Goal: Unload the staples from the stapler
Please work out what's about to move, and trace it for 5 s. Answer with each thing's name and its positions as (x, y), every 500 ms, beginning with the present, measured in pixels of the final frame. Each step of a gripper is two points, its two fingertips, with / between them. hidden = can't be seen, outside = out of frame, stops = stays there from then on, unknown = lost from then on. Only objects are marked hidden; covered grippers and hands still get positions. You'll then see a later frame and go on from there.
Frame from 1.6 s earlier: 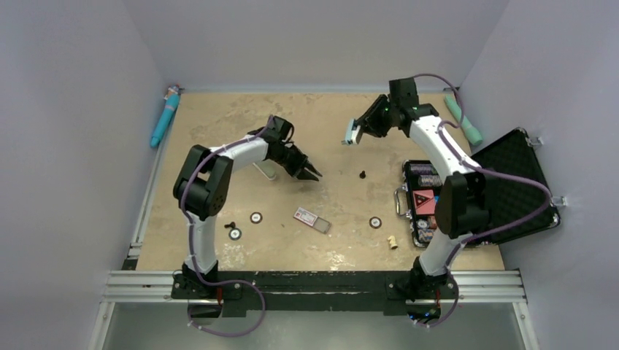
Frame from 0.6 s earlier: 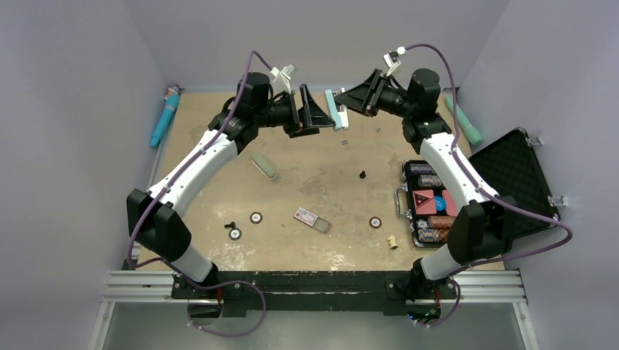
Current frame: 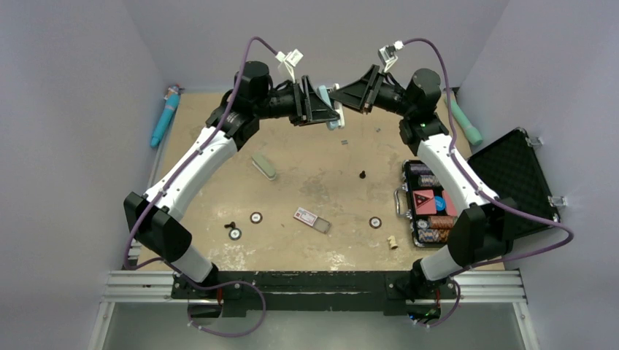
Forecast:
light blue stapler: (332, 108) (328, 112) (306, 125) (256, 155) (255, 165) (255, 176) (254, 182) stops
robot's left gripper: (332, 118)/(339, 115) (334, 117)/(339, 115) (312, 129)/(318, 127) (250, 165)/(258, 160) (249, 182)/(257, 178) (247, 187)/(268, 177) (240, 178)/(265, 165) (220, 194)/(248, 187) (218, 201)/(245, 198) stops
robot's right gripper: (330, 95)/(331, 97) (329, 95)/(329, 97) (329, 95)/(333, 102) (338, 103)/(349, 114) (339, 110)/(351, 120) (340, 111)/(352, 122) (349, 104)/(366, 113) (363, 114)/(384, 122) (370, 117)/(384, 124) (377, 118)/(387, 124) (374, 123)/(383, 129)

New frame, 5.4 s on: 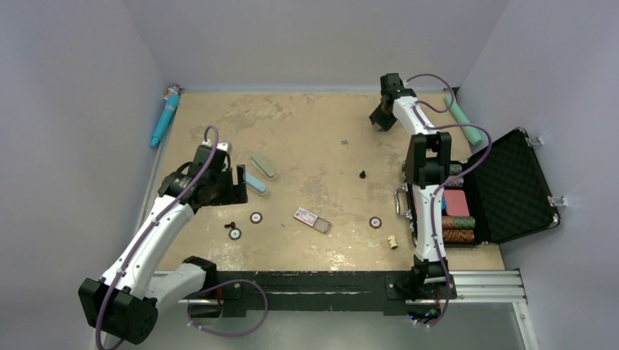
small staple strip: (378, 130) (378, 130) (376, 135) (371, 135) (363, 135) (347, 154) (326, 186) (318, 208) (318, 213) (319, 217) (320, 223)
robot's right gripper: (374, 125)/(381, 130) (376, 128)/(377, 129) (376, 135)/(376, 135) (373, 131)/(373, 131) (368, 130)/(368, 130) (343, 147)/(343, 147) (323, 184)/(323, 184) (317, 208)/(318, 208) (318, 210)/(318, 210) (318, 214)/(318, 214) (317, 219)/(320, 218)

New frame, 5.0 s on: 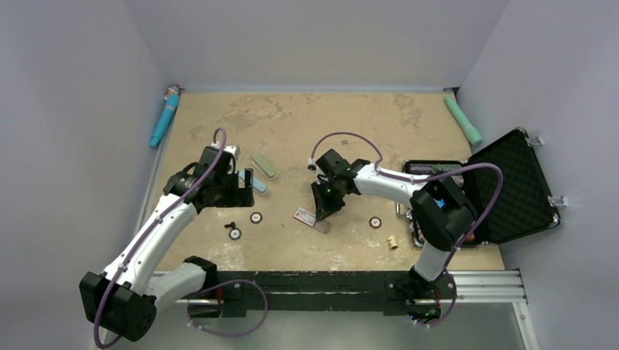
small staple strip: (344, 142) (344, 142) hidden (344, 142) (344, 142) (344, 142) (344, 142) (344, 142) (344, 142) (332, 147) (326, 150)
robot's right gripper: (317, 219)/(320, 218) (312, 214)/(320, 212) (297, 147)/(315, 143) (312, 130)/(333, 129) (318, 133)/(339, 130) (320, 120)/(340, 118) (338, 118)/(353, 129) (334, 135)/(345, 147) (342, 128)/(349, 138) (340, 138)/(346, 144) (329, 144)/(338, 150)

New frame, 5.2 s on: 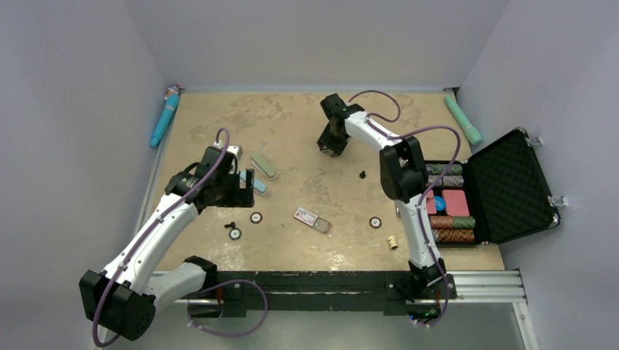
small staple strip: (326, 150) (326, 150) (326, 150) (328, 148) (333, 154) (335, 164) (320, 189) (322, 212) (322, 223) stops
robot's right gripper: (324, 150)/(333, 155) (324, 151)/(330, 154) (324, 146)/(328, 149) (331, 147)/(331, 147) (335, 152)/(335, 153) (339, 163)/(340, 163) (320, 187)/(320, 187) (322, 210)/(322, 210) (324, 220)/(324, 220) (323, 223)/(327, 221) (309, 206)/(326, 200)

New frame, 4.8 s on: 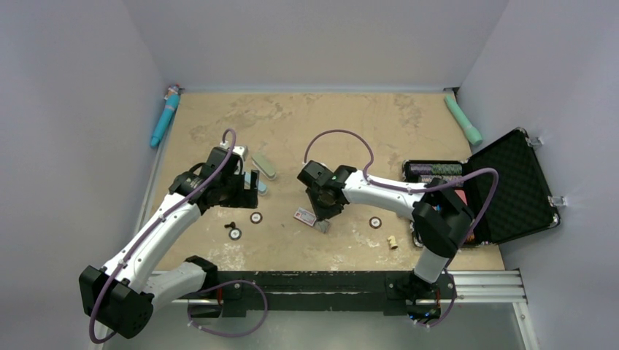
robot's left gripper: (229, 200)/(257, 202) (230, 200)/(257, 202) (236, 201)/(258, 203) (265, 204)/(278, 207) (278, 204)/(288, 206) (282, 208)/(292, 211) stops
robot's right gripper: (321, 219)/(327, 216) (307, 190)/(327, 184) (340, 221)/(346, 219) (336, 230)/(336, 230) (332, 231)/(332, 231) (326, 227)/(326, 227) (320, 222)/(320, 222) (310, 215)/(310, 215) (320, 213)/(321, 213) (319, 221)/(319, 221) (312, 218)/(312, 218)

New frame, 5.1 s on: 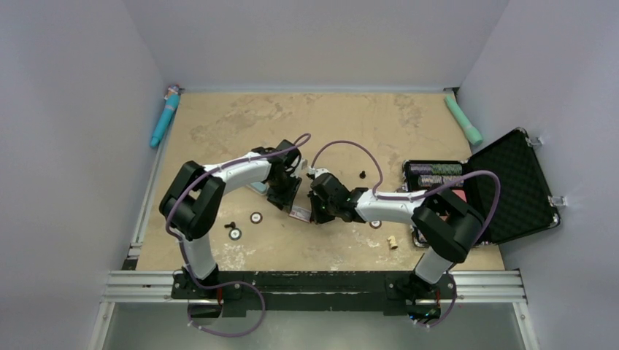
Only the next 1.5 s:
robot's left gripper: (283, 209)/(291, 212) (285, 210)/(295, 214) (274, 204)/(296, 211) (251, 175)/(279, 182)
robot's right gripper: (312, 218)/(312, 218) (314, 211)/(318, 209) (311, 202)/(337, 193) (312, 156)/(341, 147)

